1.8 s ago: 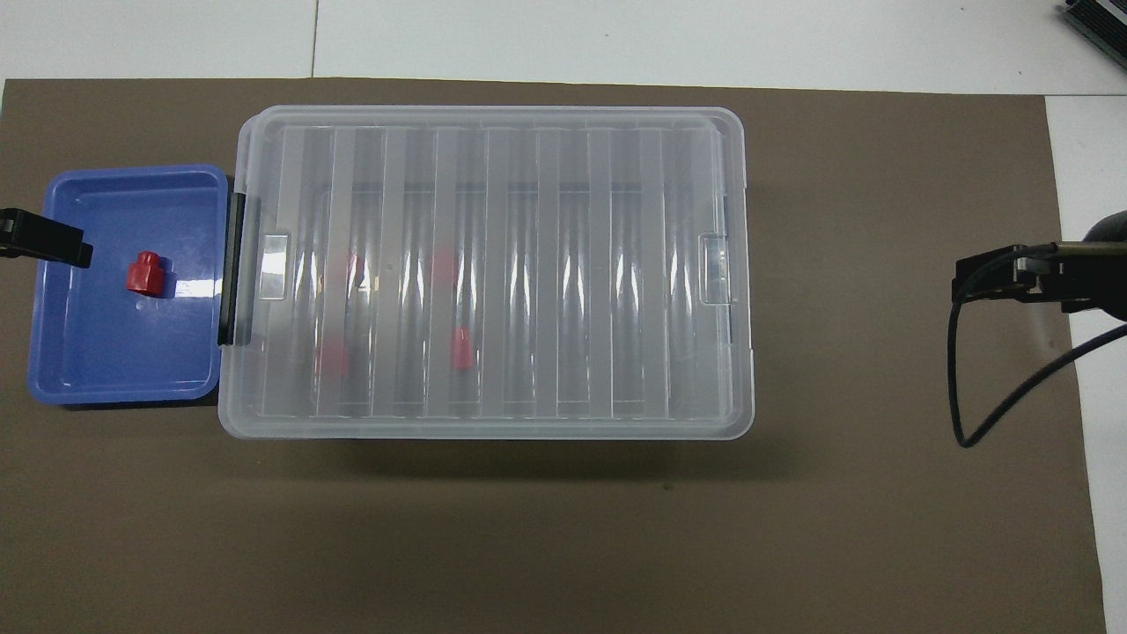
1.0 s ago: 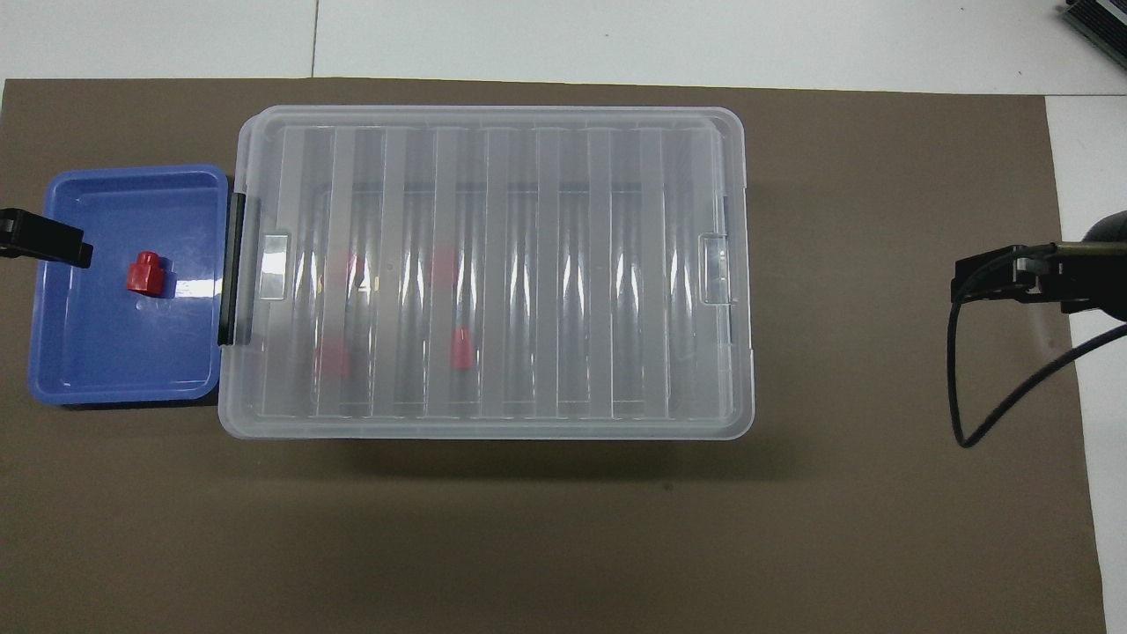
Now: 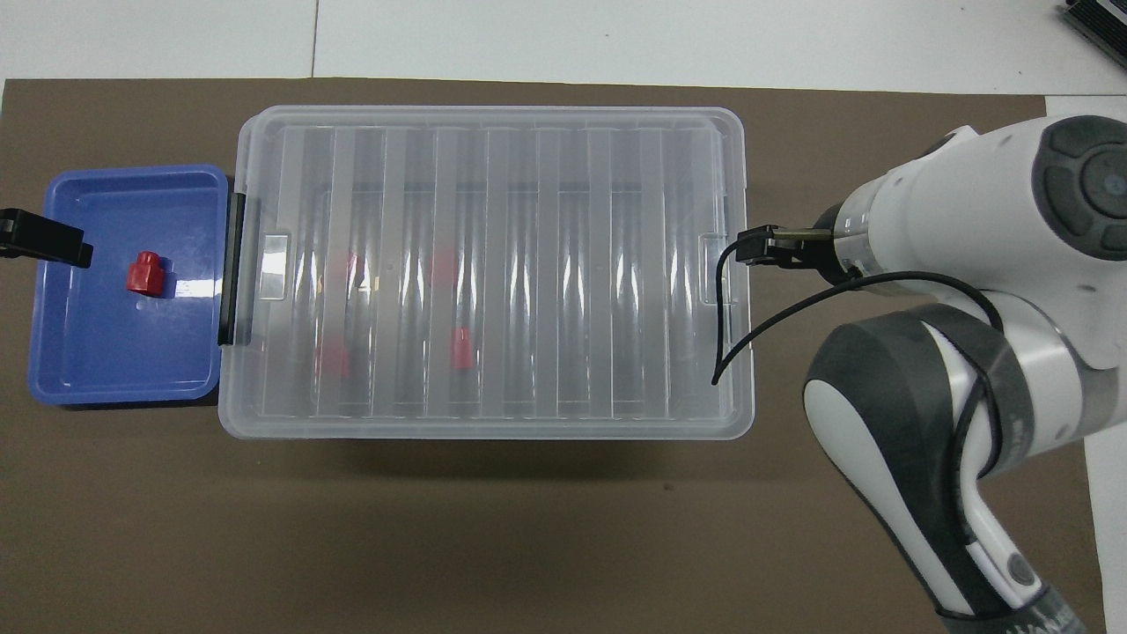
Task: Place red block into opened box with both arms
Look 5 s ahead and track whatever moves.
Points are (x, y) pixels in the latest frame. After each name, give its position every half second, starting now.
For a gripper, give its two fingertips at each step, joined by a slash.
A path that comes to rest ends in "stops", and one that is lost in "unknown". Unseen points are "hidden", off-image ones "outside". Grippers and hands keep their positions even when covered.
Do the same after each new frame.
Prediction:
clear plastic box lid: (490, 271) (490, 271) (490, 271) (490, 271) (518, 271) (597, 271) (639, 271) (639, 271) (639, 271) (639, 271) (665, 271)
robot's left gripper: (77, 253)/outside (77, 253)/outside (77, 253)/outside (76, 253)/outside (76, 254)/outside (57, 246)/outside (63, 237)/outside (130, 251)/(55, 253) (158, 275)/(90, 271) (143, 281)/(79, 283) (174, 271)/(111, 270)
robot's right gripper: (836, 263)/(754, 255) (803, 277)/(728, 272) (796, 291)/(722, 286) (809, 301)/(736, 303) (836, 299)/(762, 304) (911, 298)/(839, 315) (974, 292)/(907, 317) (1009, 289)/(943, 317) (964, 281)/(889, 290) (935, 303)/(864, 303) (971, 303)/(899, 304)

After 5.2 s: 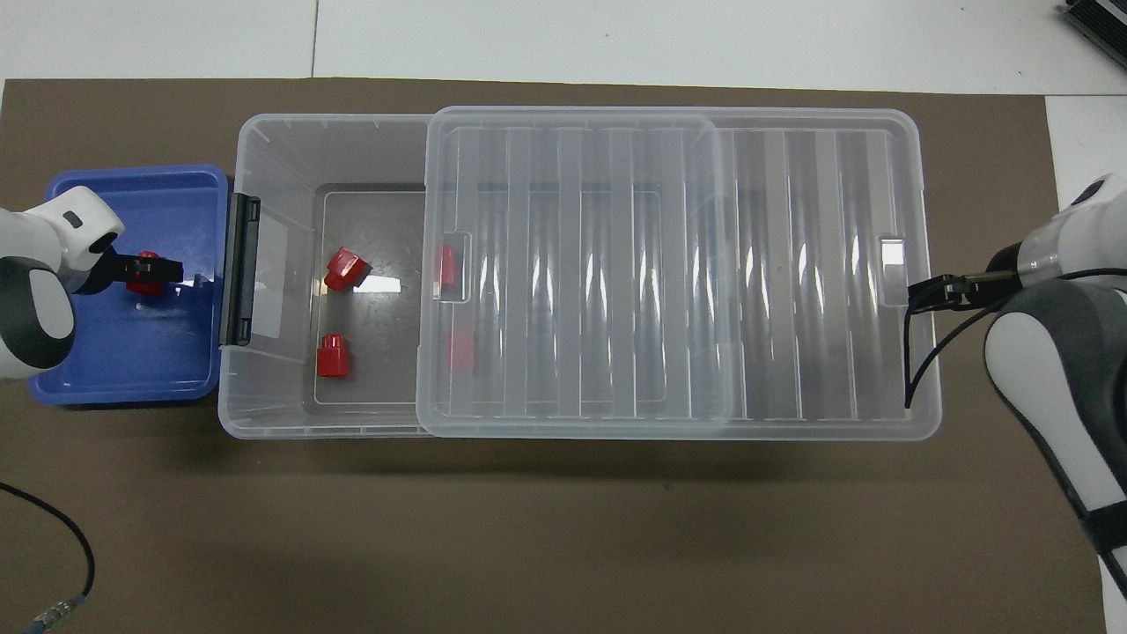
red block: (146, 273) (148, 273) (141, 270) (110, 250) (97, 238) (135, 228) (239, 208) (336, 223) (352, 290) (374, 309) (387, 317)
robot's left gripper: (173, 272)/(111, 270) (166, 274)/(126, 272) (158, 274)/(136, 273) (123, 250)/(99, 248) (112, 237)/(87, 236) (111, 230)/(85, 232) (252, 196)/(225, 207) (350, 213)/(325, 225) (362, 277)/(339, 288) (391, 306)/(370, 314) (398, 309)/(377, 318)
robot's right gripper: (988, 303)/(915, 305) (1002, 302)/(927, 307) (1025, 296)/(944, 297) (1065, 297)/(970, 293) (1065, 281)/(964, 280) (1062, 289)/(961, 288) (1075, 284)/(974, 281) (1077, 284)/(977, 280) (1080, 295)/(982, 288) stops

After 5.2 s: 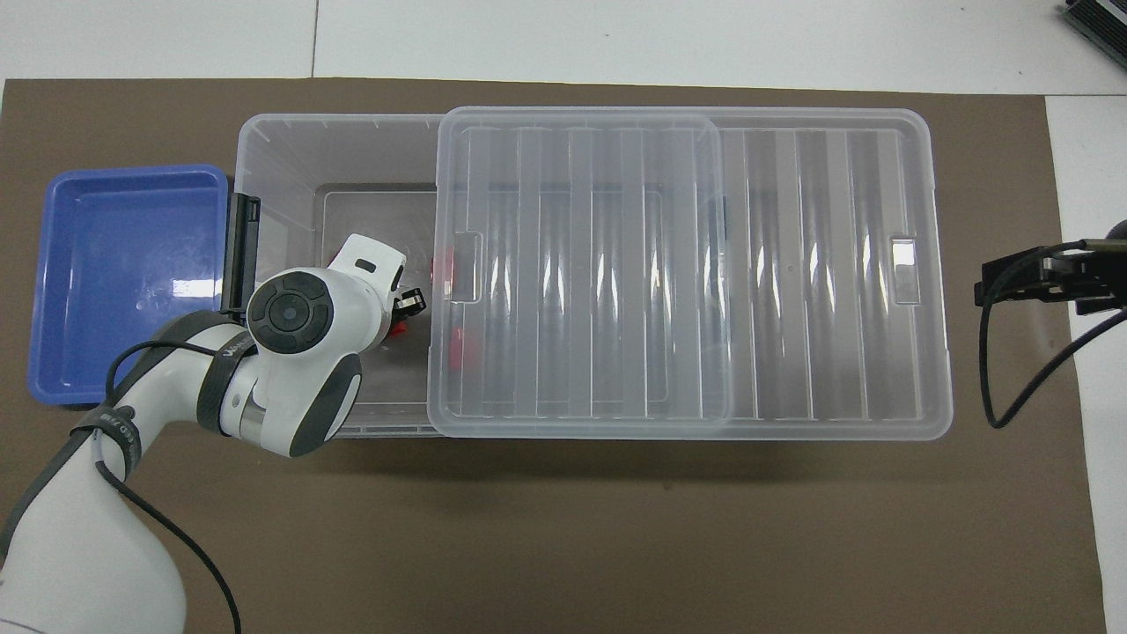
clear plastic box lid: (688, 271) (688, 271) (688, 271) (688, 271) (668, 271) (629, 271) (547, 271) (512, 271) (495, 271) stops
robot's left gripper: (398, 309)/(376, 317) (403, 297)/(344, 320) (350, 245)/(282, 284) (194, 205)/(124, 257) (12, 264)/outside (35, 263)/outside outside outside (21, 287)/outside (55, 300)/outside (81, 277)/outside
robot's right gripper: (1078, 303)/(982, 295) (1074, 288)/(987, 278) (1026, 275)/(1015, 272) (997, 262)/(997, 262) (944, 258)/(944, 258) (868, 261)/(867, 261) (810, 279)/(809, 279) (772, 290)/(772, 290) (758, 294)/(757, 294) stops

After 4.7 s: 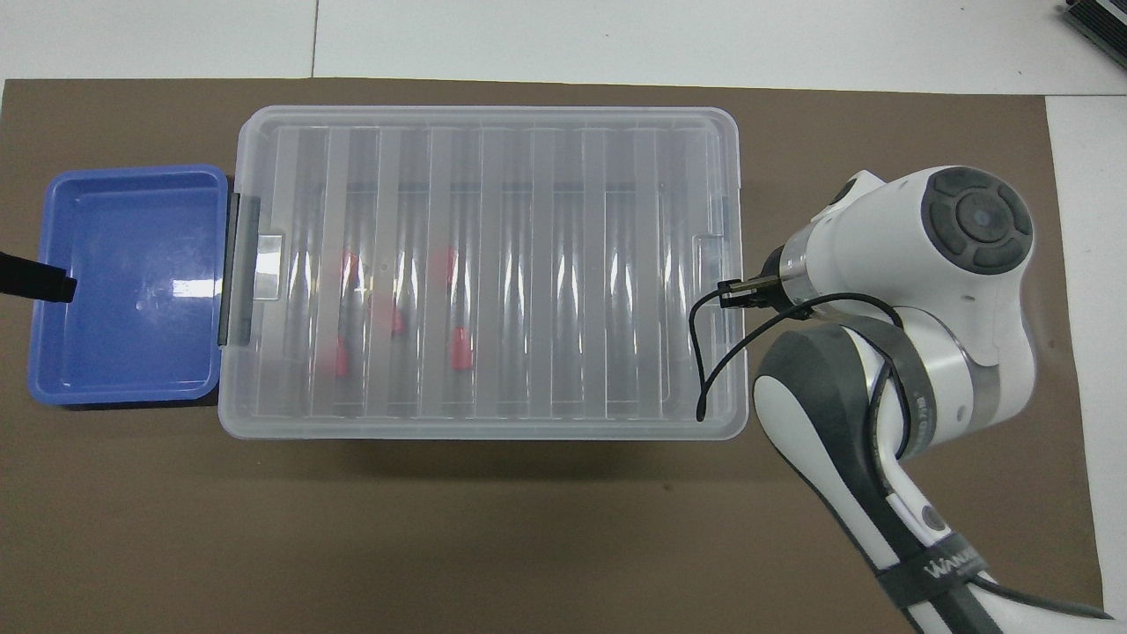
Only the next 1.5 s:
robot's left gripper: (66, 281)/outside (99, 278)/outside (112, 294)/(14, 280) (108, 295)/(11, 282)
robot's right gripper: (747, 298)/(746, 298) (778, 292)/(777, 292) (930, 290)/(877, 279) (1046, 292)/(953, 272)

